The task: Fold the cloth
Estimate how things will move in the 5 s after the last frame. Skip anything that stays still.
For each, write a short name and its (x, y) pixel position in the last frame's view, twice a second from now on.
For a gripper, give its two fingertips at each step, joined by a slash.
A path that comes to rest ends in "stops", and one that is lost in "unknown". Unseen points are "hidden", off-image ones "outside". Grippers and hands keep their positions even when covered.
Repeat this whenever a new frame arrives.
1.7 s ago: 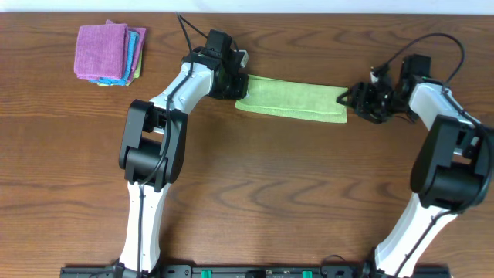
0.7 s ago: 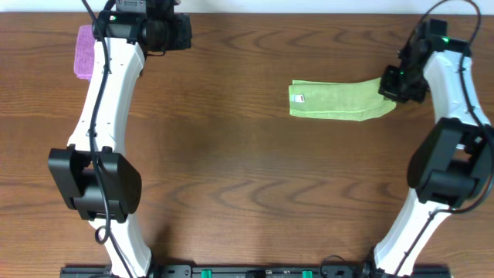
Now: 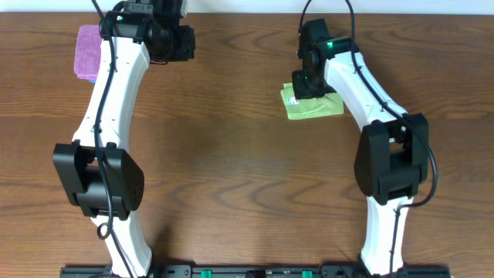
green cloth: (313, 100) (313, 99) (313, 98) (313, 98) (313, 98) (313, 98) (313, 98) (308, 97) (295, 81) (209, 22) (113, 1)
robot's left gripper: (191, 49)/(191, 49) (190, 49)/(190, 49) (182, 47)/(214, 47) (251, 81)/(277, 81) (268, 90)/(293, 89) (276, 98)/(301, 95) (283, 104)/(304, 99) (285, 109)/(297, 104) (284, 92)/(284, 92) outside (124, 2)/(124, 2)
robot's right gripper: (308, 95)/(308, 95) (310, 101)/(310, 101) (302, 90)/(302, 90) (350, 101)/(350, 101) (346, 97)/(346, 97) (341, 100)/(341, 100) (339, 100)/(339, 100) (324, 100)/(324, 100) (332, 99)/(332, 99) (353, 81)/(353, 81) (352, 81)/(352, 81)

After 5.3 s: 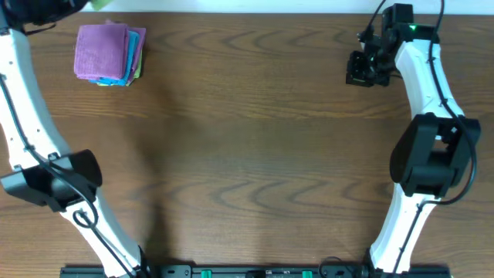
green cloth: (97, 2) (103, 17) (93, 3) (42, 19) (79, 24) (90, 18) (99, 30) (105, 40) (99, 48) (97, 50) (95, 51)
robot's left gripper: outside (96, 17)/(96, 17) outside (47, 19)/(47, 19) (79, 32)/(80, 31) (90, 18)/(90, 18) (98, 34)/(98, 34) (103, 59)/(103, 59) (90, 76)/(98, 50) (84, 72)/(92, 46) (74, 96)/(89, 66)
robot's right gripper: (347, 81)/(347, 81) (334, 80)/(334, 80) (327, 87)/(327, 87) (314, 82)/(314, 82) (311, 85)/(311, 85) stops

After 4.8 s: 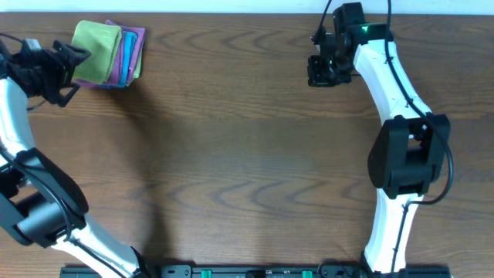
robot's left gripper: (77, 85)/(89, 55) (69, 81)/(97, 57) (72, 73)/(117, 63) (71, 73)/(117, 64) (39, 107)/(101, 101) (58, 160)/(112, 149) (84, 172)/(125, 157) (92, 180)/(129, 163) (95, 181)/(132, 165) (99, 177)/(138, 167) (99, 177)/(139, 167)
robot's right gripper: (310, 82)/(310, 82) (308, 77)/(336, 74) (386, 48)/(427, 51) stops

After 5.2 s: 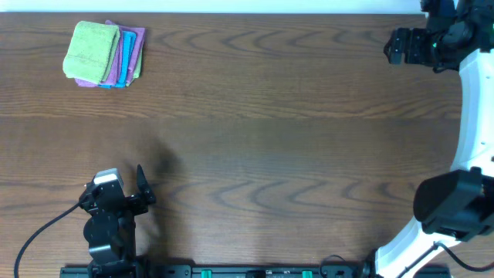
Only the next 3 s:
robot's right gripper: (385, 49)/(426, 52) (399, 49)/(447, 49) (376, 115)/(424, 113) (360, 164)/(404, 163) (353, 175)/(396, 173) (350, 176)/(391, 174) (350, 176)/(391, 174)

